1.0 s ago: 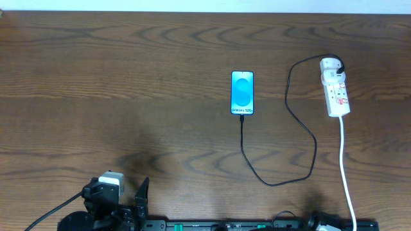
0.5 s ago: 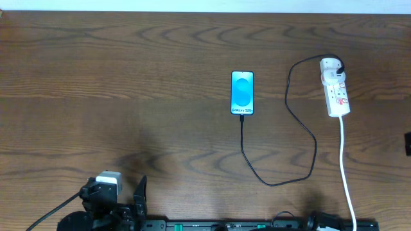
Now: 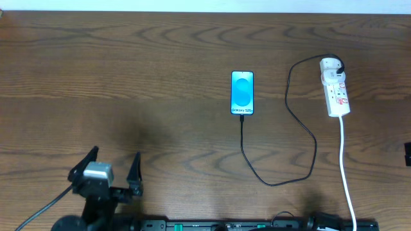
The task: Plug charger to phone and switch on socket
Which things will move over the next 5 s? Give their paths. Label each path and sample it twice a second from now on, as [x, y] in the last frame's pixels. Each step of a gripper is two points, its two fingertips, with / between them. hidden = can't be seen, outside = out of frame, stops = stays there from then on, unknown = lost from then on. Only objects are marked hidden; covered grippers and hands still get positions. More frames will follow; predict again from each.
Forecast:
robot's left gripper: [99, 149]/[138, 154] [110, 131]/[145, 136] [104, 131]/[137, 130] stops
robot's right gripper: outside outside outside outside outside [389, 102]/outside [359, 146]/[404, 167] [345, 151]/[394, 165] [310, 135]/[349, 137] [299, 130]/[334, 129] [294, 130]/[328, 128]

